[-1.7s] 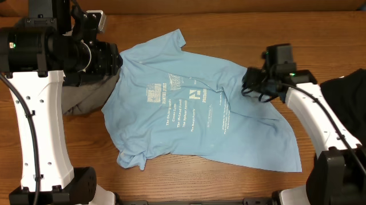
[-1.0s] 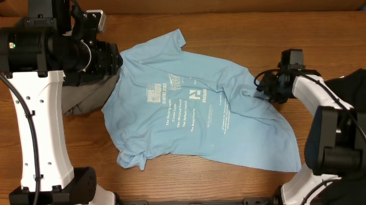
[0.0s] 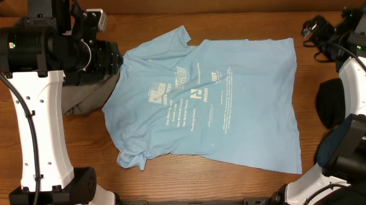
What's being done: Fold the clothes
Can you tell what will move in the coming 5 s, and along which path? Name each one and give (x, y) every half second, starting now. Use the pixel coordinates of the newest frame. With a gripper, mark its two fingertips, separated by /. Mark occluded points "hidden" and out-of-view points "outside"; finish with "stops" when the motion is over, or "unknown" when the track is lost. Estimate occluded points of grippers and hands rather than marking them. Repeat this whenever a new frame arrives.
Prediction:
light blue T-shirt: (205, 101) (205, 101) (205, 101) (205, 101) (216, 104) (218, 104) (218, 104) (218, 105) stops
robot's left gripper: (100, 60)/(122, 60) (87, 65)/(111, 66) (58, 87)/(91, 79) (55, 105)/(89, 93) (70, 116)/(101, 105) (119, 143)/(138, 136) (146, 169)/(163, 168) (156, 180)/(156, 180) (145, 145)/(151, 144) (158, 156)/(169, 157) (160, 173)/(175, 177)
robot's right gripper: (304, 27)/(322, 44) (297, 59)/(316, 79) (281, 122)/(297, 139) (284, 147)/(286, 151) (318, 138)/(320, 142) (309, 127)/(319, 145) (309, 125)/(319, 145) stops

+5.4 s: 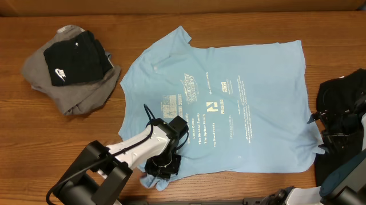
light blue T-shirt: (216, 107) (218, 105) (220, 102) stops
robot's left gripper: (166, 179)/(167, 179) (171, 147)/(172, 147) (154, 128)/(170, 131) (167, 135)/(167, 136) (171, 90)/(185, 97) (158, 110)/(172, 118) (166, 123)/(170, 125) (159, 124)/(168, 129) (165, 129)/(165, 129) (154, 90)/(169, 97) (147, 98)/(165, 105)

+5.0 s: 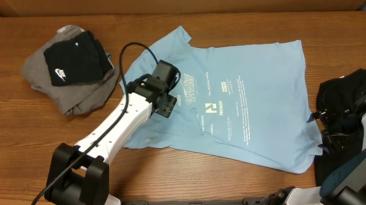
robot's left gripper: (147, 98)/(165, 105) (165, 115)/(166, 115) (148, 104)/(148, 104) (141, 106)/(141, 106) (138, 106)/(138, 106) (136, 106)/(136, 106) (136, 106)/(136, 107) (135, 106)/(137, 107) (135, 106)/(137, 107) (133, 106)/(139, 108) (130, 103)/(144, 106)
robot's right gripper: (308, 122)/(319, 145) (308, 123)/(319, 145) (306, 123)/(317, 144) (300, 135)/(311, 154) (308, 148)/(312, 160) (300, 141)/(300, 144) (301, 148)/(302, 150) (298, 118)/(298, 125) (301, 146)/(306, 164) (306, 158)/(306, 158) (311, 156)/(311, 156)

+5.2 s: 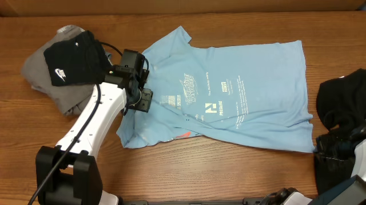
robot's left gripper: (129, 100)/(147, 104) (132, 109)/(149, 112) (142, 116)/(142, 116) (141, 114)/(143, 114) (142, 115)/(142, 115) (132, 123)/(133, 123) (128, 120)/(128, 120) (126, 122)/(126, 122) (131, 122)/(147, 123) (146, 128)/(155, 129) (138, 128)/(147, 128)
robot's right gripper: (315, 152)/(315, 152) (314, 143)/(314, 143) (312, 140)/(313, 145) (303, 151)/(306, 160) (307, 154)/(307, 154) (323, 143)/(323, 143) (327, 122)/(327, 122) (337, 131)/(337, 131) (341, 127)/(341, 127) stops

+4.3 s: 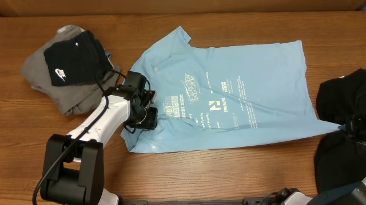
robot's left gripper: (146, 124)/(156, 125) (137, 131)/(147, 131) (141, 131)/(146, 130) (142, 123)/(142, 123) (127, 111)/(127, 111) (121, 118)/(121, 118) (124, 105)/(124, 105) (129, 101)/(130, 101) (129, 92)/(133, 92) (122, 105)/(138, 105) (122, 140)/(141, 139)
robot's right gripper: (341, 127)/(341, 128) (341, 127)/(341, 127) (341, 127)/(341, 128) (341, 127)/(341, 127) (342, 126)/(342, 126) (345, 143)/(345, 143) (328, 122)/(328, 122) (326, 103)/(326, 103) (321, 98)/(322, 99) (315, 90)/(321, 106) (310, 98)/(318, 116)

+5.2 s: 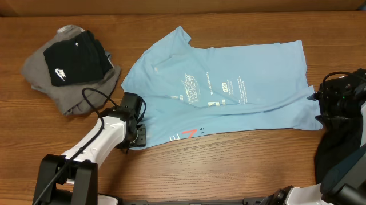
light blue T-shirt: (217, 89) (204, 97) (201, 99) (203, 104) (205, 112) stops
robot's left gripper: (129, 143)/(138, 142) (112, 147)/(112, 147) (111, 145)/(114, 144) (112, 146)/(112, 146) (111, 145)/(113, 145) (127, 77)/(150, 81) (151, 47)/(166, 51) (154, 49)/(167, 53) (163, 55)/(163, 55) (155, 46)/(155, 46) (150, 55)/(150, 55)
robot's right gripper: (308, 98)/(316, 116) (301, 110)/(313, 132) (287, 130)/(294, 144) (296, 140)/(296, 140) (310, 132)/(318, 155) (303, 83)/(313, 100) (291, 82)/(303, 98) (291, 87)/(304, 104) (297, 82)/(311, 99) (304, 64)/(317, 79) (302, 77)/(315, 90)

